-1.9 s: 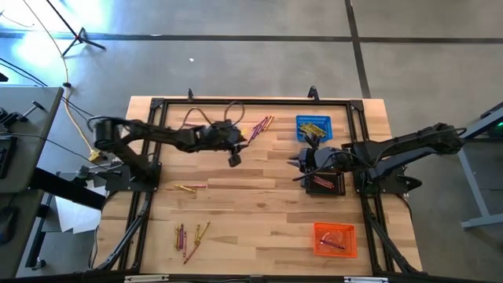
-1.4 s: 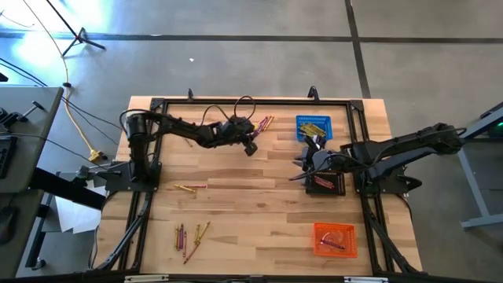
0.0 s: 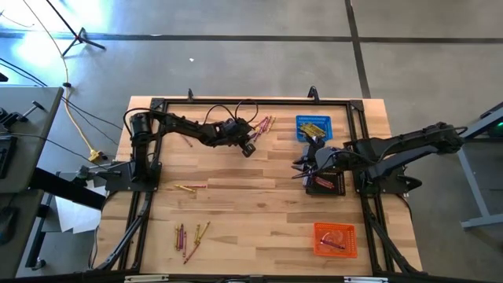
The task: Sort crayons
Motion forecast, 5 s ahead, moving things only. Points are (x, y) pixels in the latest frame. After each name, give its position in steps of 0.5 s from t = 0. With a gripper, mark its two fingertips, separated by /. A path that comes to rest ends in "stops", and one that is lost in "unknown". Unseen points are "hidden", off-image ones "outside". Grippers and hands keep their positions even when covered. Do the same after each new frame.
magenta crayon: (252, 134) (258, 135) (276, 146) (279, 150) (281, 152) (285, 149) (293, 148) (296, 141) (292, 128) hidden hidden
robot's left gripper: (248, 139)/(248, 139) (262, 135)/(262, 135) (275, 152)/(275, 152) (278, 156)/(278, 156) (283, 153)/(283, 153) (282, 148)/(282, 148) (276, 153)/(276, 153) (265, 151)/(265, 151) (247, 128)/(247, 128) (235, 119)/(235, 119) (236, 117)/(236, 117)
robot's right gripper: (293, 166)/(293, 164) (303, 173)/(304, 171) (301, 160)/(303, 158) (290, 151)/(295, 146) (285, 145)/(290, 141) (285, 145)/(289, 141) (295, 152)/(299, 146) (315, 148)/(321, 145) (323, 163)/(329, 160) (332, 161)/(330, 154) (327, 163)/(323, 158)

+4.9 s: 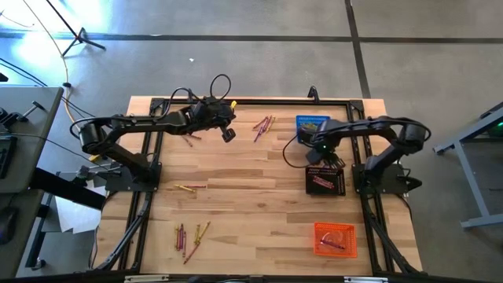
robot's left gripper: (236, 117)/(236, 117) (236, 116)/(236, 116) (236, 116)/(236, 116) (236, 116)/(236, 116) (236, 117)/(236, 117) (237, 115)/(237, 115) (239, 113)/(239, 113) (241, 120)/(241, 120) (254, 128)/(254, 129) (263, 128)/(263, 132) (255, 113)/(258, 117)
robot's right gripper: (327, 162)/(323, 157) (324, 161)/(321, 157) (321, 163)/(319, 161) (312, 157)/(312, 157) (310, 171)/(310, 171) (327, 222)/(328, 221) (338, 240)/(338, 239) (333, 241)/(335, 237) (318, 230)/(319, 226) (303, 208)/(304, 204) (294, 166)/(296, 163)

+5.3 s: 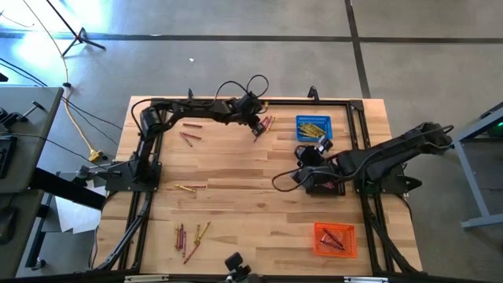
robot's left gripper: (257, 117)/(259, 120) (253, 122)/(255, 125) (253, 125)/(254, 128) (251, 125)/(252, 128) (254, 126)/(255, 129) (255, 125)/(256, 128) (257, 117)/(259, 119) (256, 122)/(258, 125) (257, 123)/(258, 126) (261, 124)/(262, 126) (258, 120)/(259, 122)
robot's right gripper: (295, 153)/(298, 150) (297, 150)/(299, 147) (297, 148)/(299, 145) (298, 144)/(300, 141) (302, 146)/(305, 143) (304, 146)/(307, 143) (304, 146)/(307, 143) (304, 146)/(307, 143) (303, 151)/(305, 148) (302, 160)/(304, 156) (301, 160)/(303, 157)

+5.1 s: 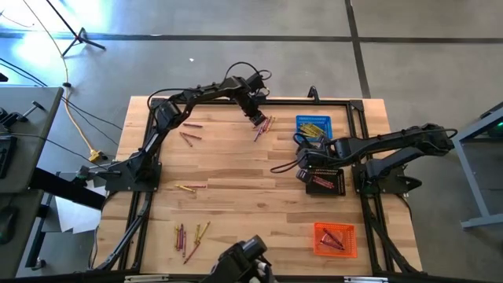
purple crayon: (259, 133) (259, 133) (259, 133) (259, 133) (259, 133) (260, 133) (261, 133) (261, 133) (263, 134) (267, 133) (276, 157)
pink crayon: (266, 124) (266, 124) (266, 124) (266, 124) (266, 124) (267, 125) (270, 125) (272, 126) (278, 126) (285, 125) (290, 124)
yellow crayon: (270, 125) (270, 125) (270, 125) (270, 125) (270, 125) (271, 125) (273, 125) (275, 125) (281, 124) (288, 123) (292, 122)
pink crayon: (264, 123) (264, 123) (264, 123) (264, 123) (264, 123) (266, 123) (270, 123) (275, 123) (283, 122) (290, 120) (293, 120)
robot's left gripper: (258, 121)/(259, 123) (258, 122)/(259, 124) (254, 125)/(255, 127) (243, 130)/(244, 132) (233, 139)/(235, 141) (257, 130)/(258, 132) (257, 132)/(259, 134) (257, 138)/(259, 140) (255, 138)/(257, 140) (258, 138)/(259, 138) (276, 163)/(276, 163)

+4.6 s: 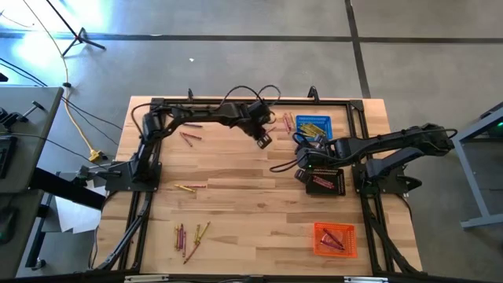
purple crayon: (268, 132) (278, 164) (279, 166) (279, 168) (279, 163) (278, 156) (294, 136) (299, 130) (303, 134) (307, 138) (307, 138)
robot's left gripper: (264, 137)/(264, 137) (276, 169)/(276, 169) (276, 177)/(276, 177) (274, 174)/(274, 174) (273, 165)/(273, 165) (272, 158)/(272, 158) (292, 139)/(292, 139) (296, 133)/(296, 133) (299, 139)/(299, 139) (303, 142)/(303, 142) (304, 142)/(304, 143)
robot's right gripper: (299, 160)/(301, 157) (299, 160)/(300, 157) (286, 157)/(288, 154) (295, 149)/(297, 146) (291, 159)/(293, 155) (329, 128)/(332, 126) (307, 142)/(309, 140) (307, 143)/(310, 140) (308, 140)/(313, 135) (309, 136)/(314, 132) (305, 135)/(307, 133)

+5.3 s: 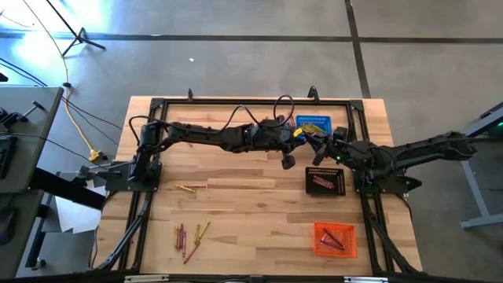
purple crayon: (307, 138) (321, 144) hidden hidden (321, 240) stops
robot's left gripper: (304, 142)/(304, 143) (296, 145)/(297, 150) (278, 136)/(280, 141) (275, 135)/(276, 140) (268, 138)/(269, 143) (238, 141)/(240, 145) (244, 144)/(246, 148) (246, 144)/(247, 148) (228, 126)/(231, 131) (214, 119)/(216, 124) (213, 119)/(215, 123)
robot's right gripper: (305, 134)/(305, 134) (319, 143)/(320, 143) (326, 218)/(326, 217) (326, 240)/(326, 239) (322, 242)/(322, 239) (306, 213)/(306, 211) (295, 156)/(296, 154) (277, 151)/(275, 143) (265, 132)/(262, 124) (259, 127)/(257, 121) (261, 129)/(259, 124)

